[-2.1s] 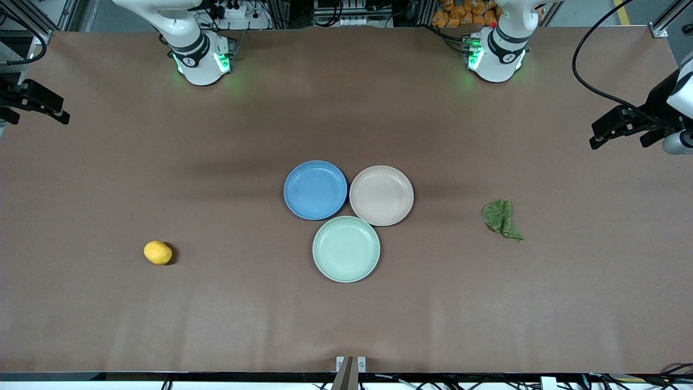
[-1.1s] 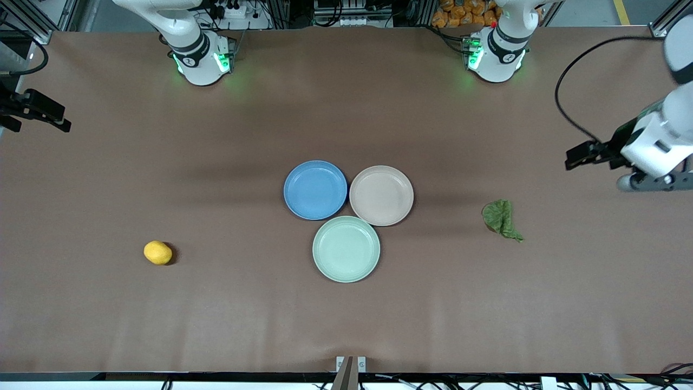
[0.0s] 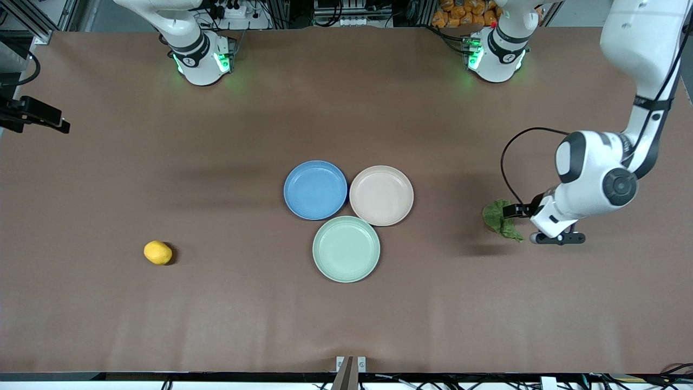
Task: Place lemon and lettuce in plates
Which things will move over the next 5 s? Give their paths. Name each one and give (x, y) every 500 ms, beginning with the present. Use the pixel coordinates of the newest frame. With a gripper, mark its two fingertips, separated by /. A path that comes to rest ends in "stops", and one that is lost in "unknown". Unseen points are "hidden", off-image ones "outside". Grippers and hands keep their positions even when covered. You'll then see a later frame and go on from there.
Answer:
green lettuce leaf: (500, 219) (500, 219) (500, 219) (492, 222) hidden hidden hidden (389, 194) stops
robot's left gripper: (506, 215)/(534, 215) (495, 217)/(515, 217) (501, 217)/(502, 217) (487, 214)/(487, 214) (438, 200)/(438, 200) (397, 189)/(398, 188) (377, 197)/(390, 190) (386, 206)/(414, 193) (466, 200)/(501, 189) (528, 185)/(565, 173) (564, 166)/(604, 155)
robot's right gripper: (24, 128)/(67, 128) (19, 140)/(61, 141) (27, 149)/(69, 149) (15, 148)/(59, 148) (10, 145)/(54, 145) (25, 161)/(68, 161) (68, 185)/(104, 186) (104, 221)/(136, 222) (128, 243)/(158, 239) (128, 253)/(157, 239) (137, 258)/(165, 243)

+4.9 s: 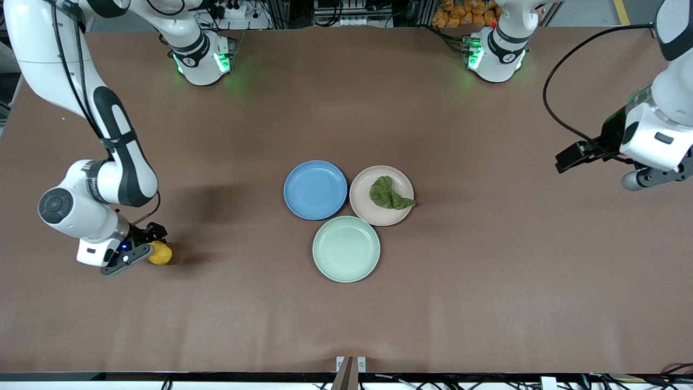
yellow lemon: (158, 252) (158, 252) (160, 253) (158, 251) (176, 244) (211, 230) (244, 216) (275, 204) (298, 198) (308, 196) (307, 194)
robot's left gripper: (560, 168)/(600, 157) (589, 155)/(632, 147) stops
robot's right gripper: (135, 257)/(162, 242) (146, 259)/(173, 243) (153, 257)/(170, 247) (153, 257)/(170, 247) (165, 246)/(183, 238) (203, 227)/(222, 222) (238, 211)/(256, 209) (267, 197)/(286, 196) (299, 193)/(316, 191) (300, 193)/(318, 191) (287, 195)/(316, 193)

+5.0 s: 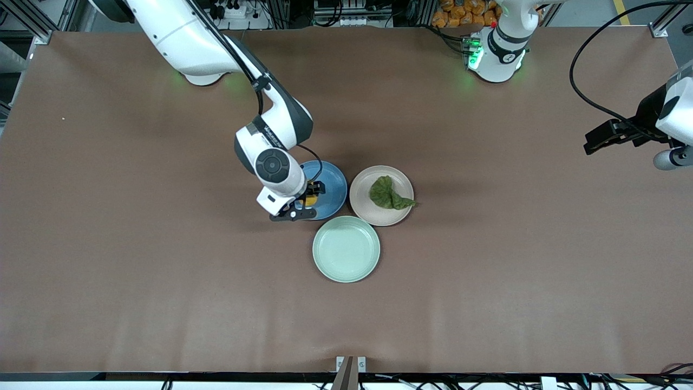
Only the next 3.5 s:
robot's right gripper: (287, 195)/(316, 193) (252, 205)/(284, 204) (186, 214)/(220, 214) (119, 215)/(155, 216) (61, 205)/(101, 207) (36, 167)/(78, 169) (30, 145)/(73, 147) (30, 135)/(72, 137)

